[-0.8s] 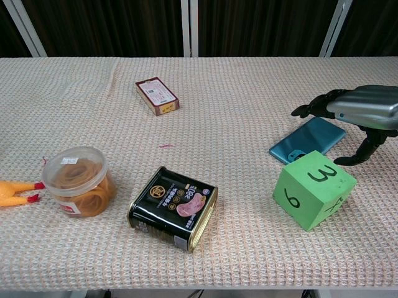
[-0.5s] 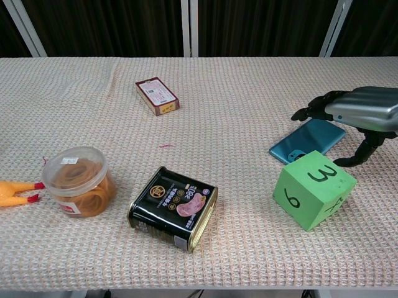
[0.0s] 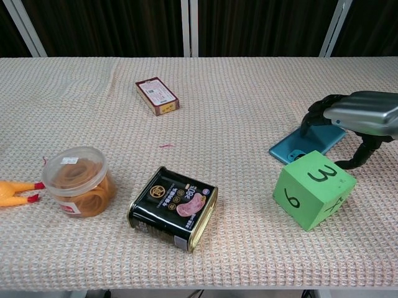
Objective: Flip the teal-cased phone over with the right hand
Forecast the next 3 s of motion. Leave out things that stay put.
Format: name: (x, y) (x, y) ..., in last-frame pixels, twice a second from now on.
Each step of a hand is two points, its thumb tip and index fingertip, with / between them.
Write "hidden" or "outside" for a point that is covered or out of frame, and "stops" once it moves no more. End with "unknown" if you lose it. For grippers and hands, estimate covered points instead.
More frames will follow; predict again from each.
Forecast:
teal-cased phone: (308, 142) (304, 141) (300, 138) (298, 130) (292, 126) (283, 125) (283, 125)
right robot hand: (335, 163)/(302, 133) (328, 160)/(292, 133) (318, 153)/(284, 130) (302, 132)/(283, 120) (302, 118)/(272, 93) (298, 105)/(267, 60) outside

